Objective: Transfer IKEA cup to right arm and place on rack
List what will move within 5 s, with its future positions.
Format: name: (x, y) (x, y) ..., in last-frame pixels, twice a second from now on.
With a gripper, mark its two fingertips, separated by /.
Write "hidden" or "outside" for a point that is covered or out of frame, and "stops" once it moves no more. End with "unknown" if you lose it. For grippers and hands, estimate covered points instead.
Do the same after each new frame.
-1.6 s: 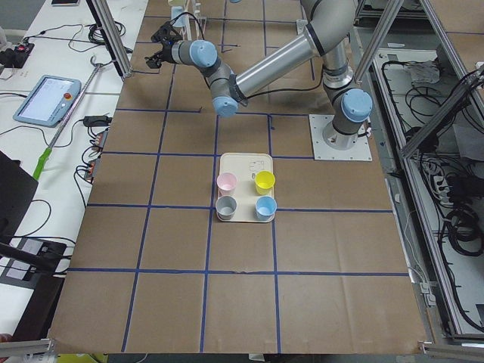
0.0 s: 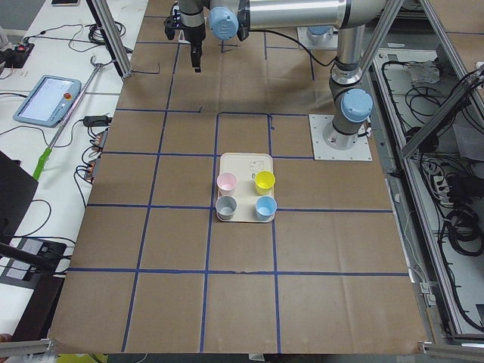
robot's left gripper: (199, 72)/(200, 57) (216, 70)/(216, 55) (218, 64)/(219, 50) stops

